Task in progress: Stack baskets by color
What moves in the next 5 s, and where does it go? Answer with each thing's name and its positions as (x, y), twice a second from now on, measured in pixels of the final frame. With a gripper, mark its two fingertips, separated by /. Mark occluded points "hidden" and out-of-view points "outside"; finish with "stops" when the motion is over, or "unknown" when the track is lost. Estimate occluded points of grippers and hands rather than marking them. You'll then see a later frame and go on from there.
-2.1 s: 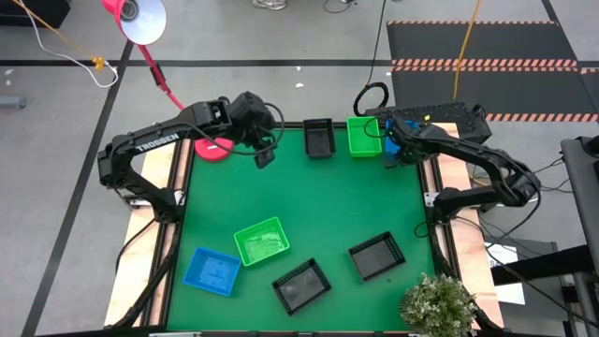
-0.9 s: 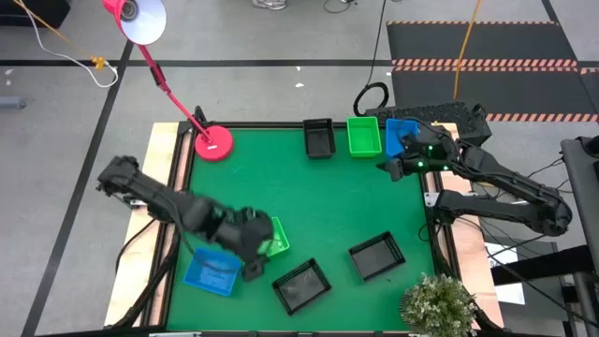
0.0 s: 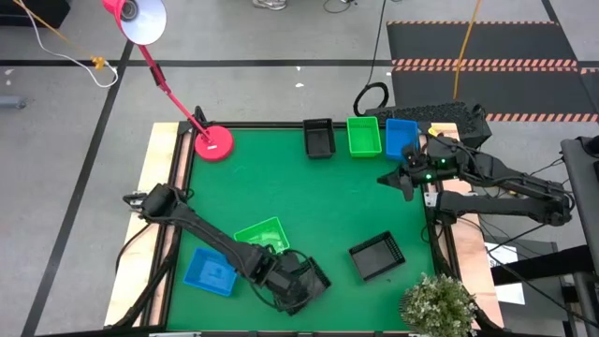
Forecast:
black plastic basket: (301, 286) (309, 288) (309, 288) (312, 282) (317, 230) (317, 158) (310, 115) (304, 96) (318, 112) (320, 125) (320, 132)
robot's left gripper: (283, 277)/(287, 287) (285, 278)/(287, 283) (286, 277)/(292, 290) (290, 280)/(291, 282) (301, 237)/(301, 237) (297, 160)/(297, 160) (292, 118)/(292, 119) (290, 109)/(290, 108) (302, 123)/(303, 123) (307, 134)/(307, 134) (306, 142)/(306, 142)
robot's right gripper: (377, 180)/(377, 180) (377, 183)/(377, 183) (377, 183)/(377, 183) (377, 183)/(377, 183) (377, 182)/(377, 182) (376, 169)/(376, 169) (377, 159)/(377, 159) (377, 156)/(377, 156) (376, 154)/(376, 154) (381, 152)/(381, 152) (382, 151)/(382, 151)

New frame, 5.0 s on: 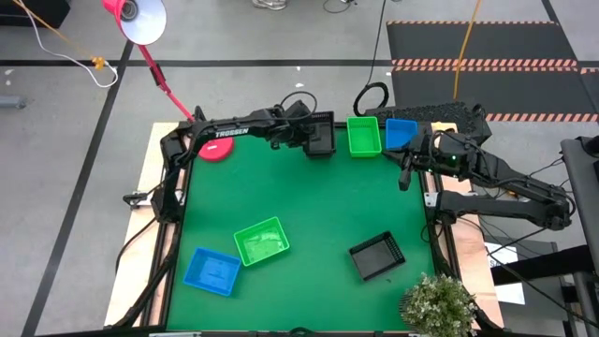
robot's left gripper: (306, 142)/(306, 142) (304, 143)/(304, 143) (301, 141)/(302, 141) (298, 141)/(306, 139) (292, 132)/(301, 131) (292, 149)/(294, 149) (302, 142)/(303, 142) (294, 141)/(295, 142) (267, 194)/(270, 205) (259, 217)/(263, 231) (258, 219)/(261, 229)
robot's right gripper: (382, 151)/(382, 151) (382, 151)/(382, 151) (382, 150)/(382, 150) (382, 151)/(382, 151) (383, 152)/(383, 152) (383, 152)/(383, 152) (384, 152)/(384, 152) (385, 152)/(385, 152) (385, 154)/(385, 154) (382, 167)/(382, 167) (382, 178)/(382, 178)

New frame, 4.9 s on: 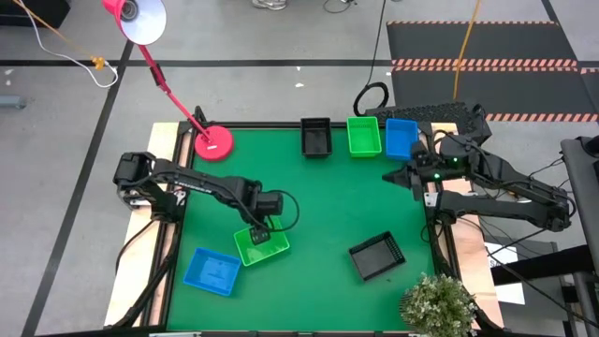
green plastic basket: (261, 242) (275, 231) (306, 169) (325, 116) (327, 107) (330, 105) (334, 106) (342, 106) (353, 111) (363, 114) (358, 113)
robot's left gripper: (259, 219)/(263, 231) (273, 213)/(273, 213) (302, 150)/(302, 150) (309, 100)/(310, 101) (315, 94)/(315, 95) (316, 95)/(316, 95) (318, 98)/(319, 98) (330, 113)/(335, 120) (303, 125)/(312, 134) (285, 136)/(292, 144) (283, 147)/(291, 153)
robot's right gripper: (382, 178)/(382, 178) (381, 174)/(381, 174) (369, 156)/(369, 153) (353, 138)/(358, 127) (343, 126)/(350, 118) (345, 118)/(351, 114) (346, 113)/(350, 110) (353, 104)/(354, 104) (370, 115)/(370, 115) (377, 113)/(377, 113) (372, 118)/(372, 118)

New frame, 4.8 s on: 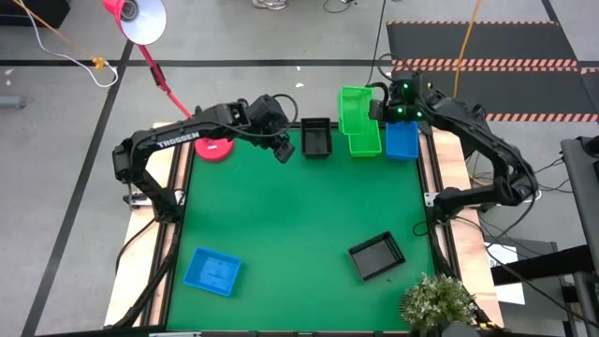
green plastic basket: (357, 110) (360, 116) (363, 122) (365, 127) (362, 129) (360, 132) (359, 133) stops
robot's left gripper: (284, 141)/(291, 147) (286, 154)/(293, 160) (290, 160)/(298, 166) (290, 160)/(298, 166) (290, 159)/(297, 167) (291, 161)/(298, 168) (291, 161)/(298, 168) (291, 162)/(298, 169) (285, 173)/(292, 181) (265, 198)/(268, 208) (246, 220)/(246, 232)
robot's right gripper: (369, 113)/(369, 113) (377, 123)/(378, 123) (379, 127)/(379, 127) (379, 128)/(379, 128) (375, 133)/(375, 133) (372, 132)/(372, 133) (371, 133)/(372, 133) (369, 130)/(373, 130) (370, 126)/(375, 126) (370, 127)/(374, 126) (361, 152)/(364, 150)

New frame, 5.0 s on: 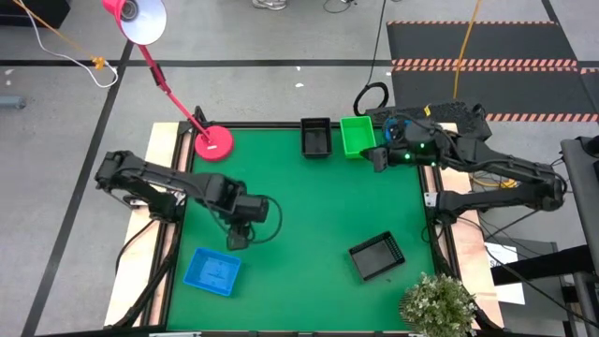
blue plastic basket: (212, 271) (212, 271) (218, 267) (228, 260) (238, 253) (266, 166) (293, 97) (312, 93) (315, 88) (316, 85) (332, 83)
robot's left gripper: (246, 220)/(246, 232) (227, 244)/(224, 256) (218, 245)/(216, 260) (219, 255)/(218, 257) (234, 237)/(234, 237) (266, 154)/(267, 155) (277, 89)/(277, 89) (298, 87)/(298, 88) (293, 81)/(294, 82) (297, 85)/(298, 86) (307, 95)/(311, 100)
robot's right gripper: (361, 152)/(364, 150) (354, 163)/(357, 161) (352, 164)/(355, 162) (351, 164)/(355, 162) (349, 158)/(352, 156) (347, 138)/(350, 135) (340, 119)/(345, 112) (337, 103)/(346, 94) (331, 100)/(337, 94) (334, 91)/(339, 88) (342, 82)/(342, 82)

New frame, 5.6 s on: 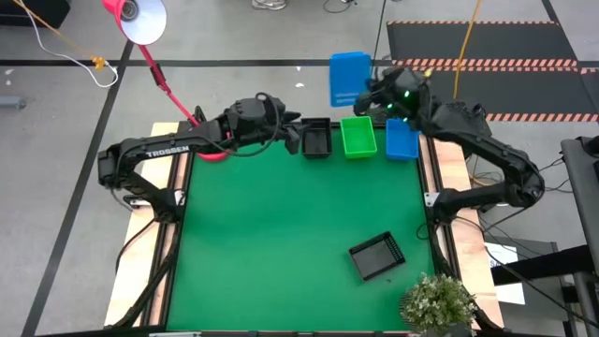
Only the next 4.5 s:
blue plastic basket: (350, 80) (366, 94) (381, 109) (394, 122) (396, 130) (395, 137) (399, 135) (403, 134) (402, 138) (401, 140)
robot's left gripper: (301, 114)/(311, 125) (294, 129)/(302, 139) (294, 132)/(303, 140) (297, 140)/(305, 149) (295, 146)/(303, 155) (296, 149)/(302, 160) (295, 155)/(301, 165) (295, 154)/(300, 165) (294, 147)/(299, 157) (293, 145)/(298, 155)
robot's right gripper: (366, 79)/(366, 79) (406, 96)/(407, 96) (405, 108)/(406, 108) (407, 122)/(408, 122) (408, 130)/(409, 130) (406, 139)/(407, 139) (413, 128)/(413, 128) (420, 134)/(421, 134) (415, 138)/(415, 138) (415, 145)/(417, 146)

